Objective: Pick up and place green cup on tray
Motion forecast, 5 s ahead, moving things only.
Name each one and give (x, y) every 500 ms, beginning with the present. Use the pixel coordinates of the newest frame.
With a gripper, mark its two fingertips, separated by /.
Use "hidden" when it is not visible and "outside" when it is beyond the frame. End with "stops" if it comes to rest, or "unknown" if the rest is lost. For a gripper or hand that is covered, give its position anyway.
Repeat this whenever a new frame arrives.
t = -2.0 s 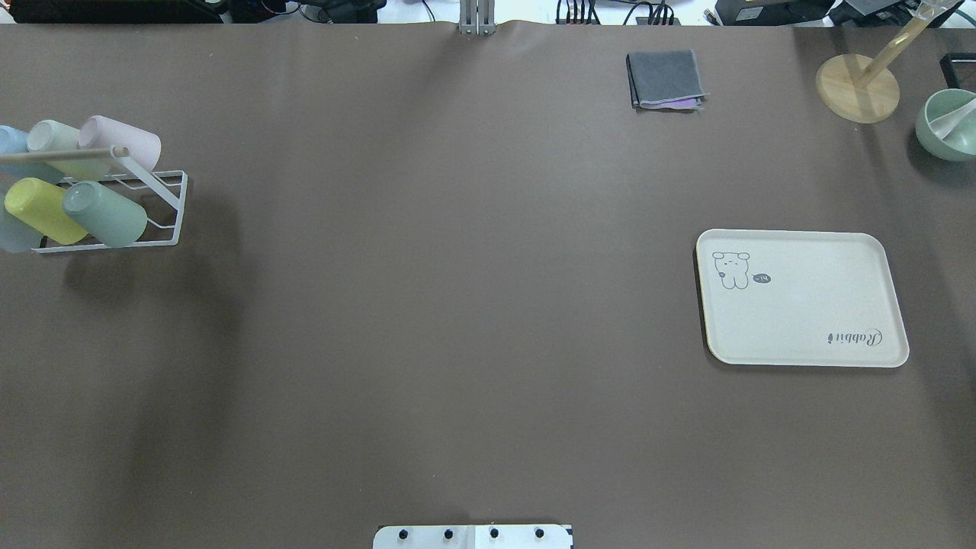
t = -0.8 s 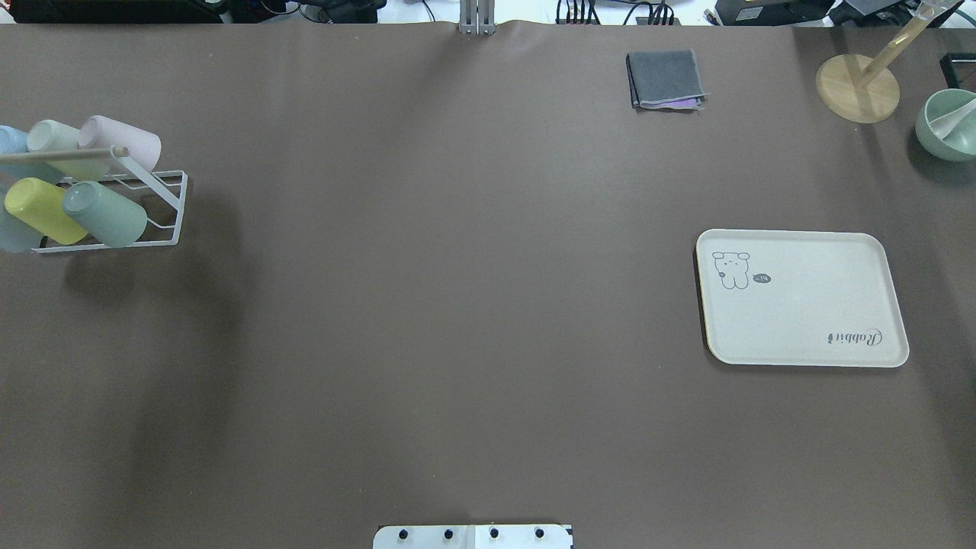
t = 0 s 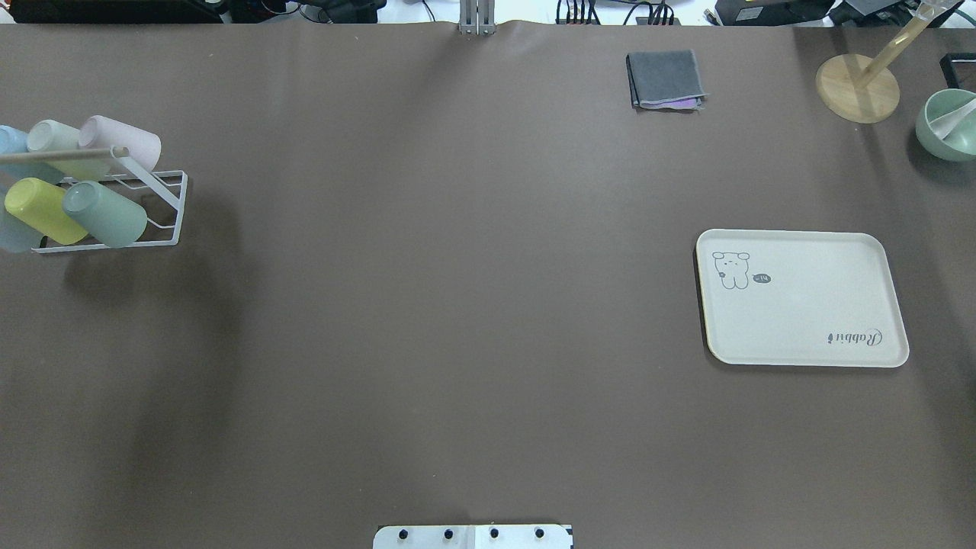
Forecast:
robot's left gripper: outside outside outside outside outside outside outside/(24, 211) (53, 147)/(63, 216) (87, 143)/(66, 206) (115, 166)/(78, 220) (125, 190)/(76, 237)
robot's right gripper: outside outside outside outside outside outside outside (926, 229)/outside (881, 233)/(935, 234) (866, 252)/(916, 258) (882, 293)/(933, 299)

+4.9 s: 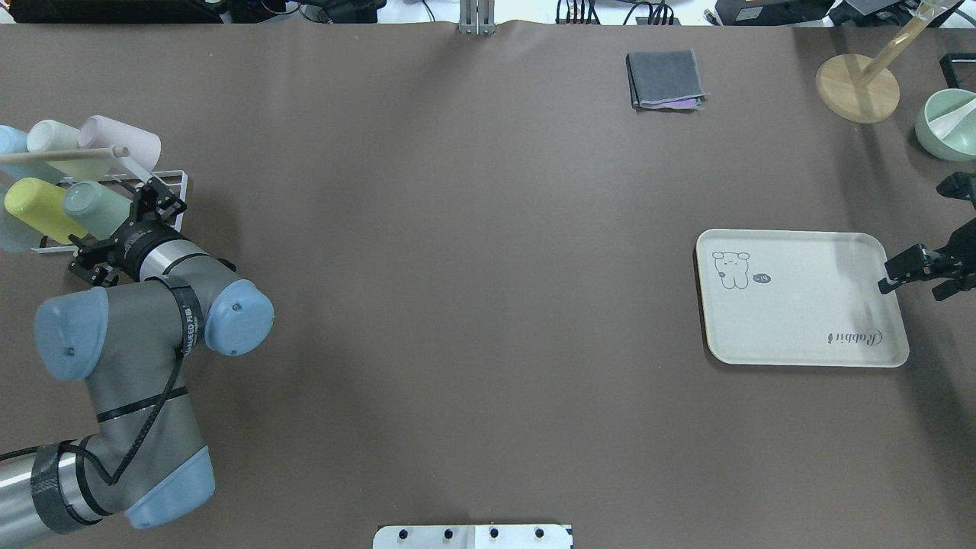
green cup: (105, 214) (105, 214) (105, 214) (105, 214) (103, 214) (100, 214) (97, 211) (84, 202) (60, 188) (30, 160) (44, 119)
white rabbit tray: (802, 299) (802, 299) (802, 299) (799, 298) (739, 271) (604, 270) (501, 286) (465, 300) stops
robot's left gripper: (124, 188)/(76, 236) (133, 194)/(85, 239) (143, 197)/(98, 241) (136, 200)/(91, 243) (130, 199)/(87, 241) (127, 198)/(84, 239) (121, 201)/(89, 232) (116, 191)/(87, 221) (90, 177)/(60, 209) (56, 149)/(24, 185) (89, 111)/(60, 152)
robot's right gripper: (881, 290)/(932, 296) (880, 310)/(928, 314) (884, 313)/(911, 315) (892, 312)/(894, 312) (842, 287)/(844, 287) (702, 268)/(704, 268) (587, 297)/(589, 297) (560, 310)/(563, 310) (584, 277)/(613, 282) (759, 244)/(801, 252) outside

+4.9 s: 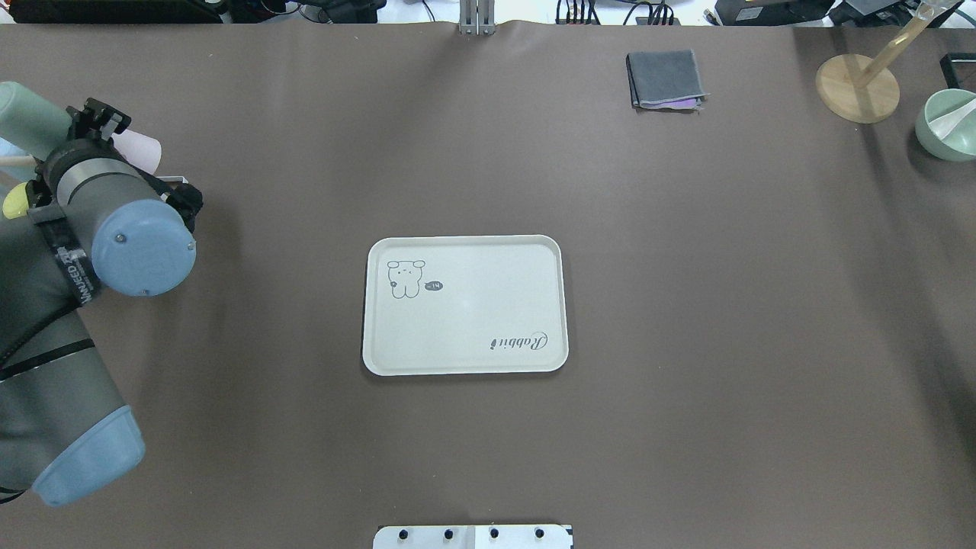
green cup: (34, 120) (127, 102) (218, 88) (311, 128) (396, 176) (454, 214) (475, 245) (474, 265) stops
robot's left gripper: (78, 114)/(48, 154) (186, 95)/(167, 140) (264, 78)/(253, 124) (345, 108)/(342, 154) (421, 152)/(426, 200) (472, 190)/(484, 234) (487, 226)/(501, 265) (485, 244)/(501, 278) stops

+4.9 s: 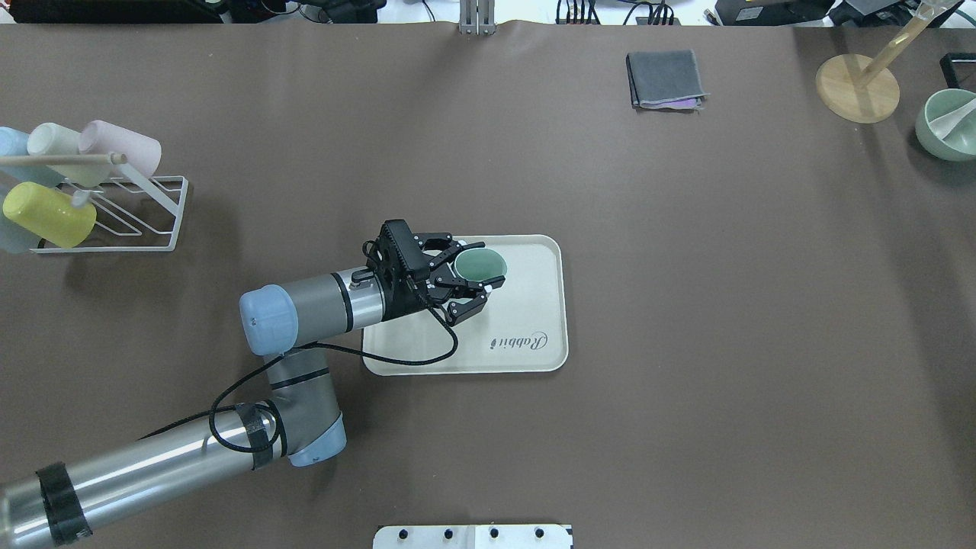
green cup: (479, 270) (481, 274) (463, 280) (450, 285) stops
robot's left gripper: (486, 250)/(504, 281) (493, 257)/(510, 287) (463, 252)/(489, 298) (447, 254)/(473, 301) (461, 249)/(488, 298) (468, 224)/(500, 273) (422, 179)/(455, 232) (325, 146)/(364, 200) (299, 140)/(339, 194) (242, 115)/(289, 163) (74, 81)/(131, 107)

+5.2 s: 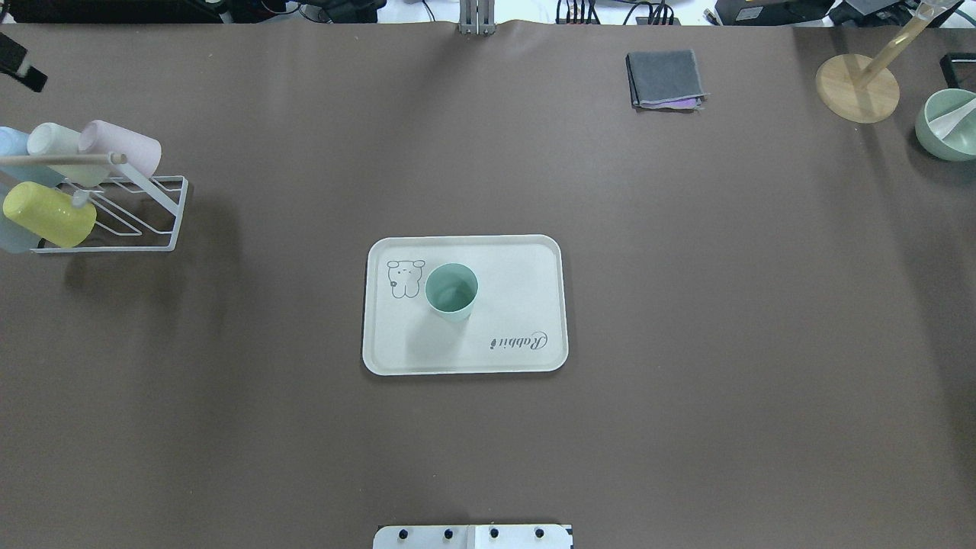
robot's left gripper: outside/(44, 89) outside outside outside outside stops

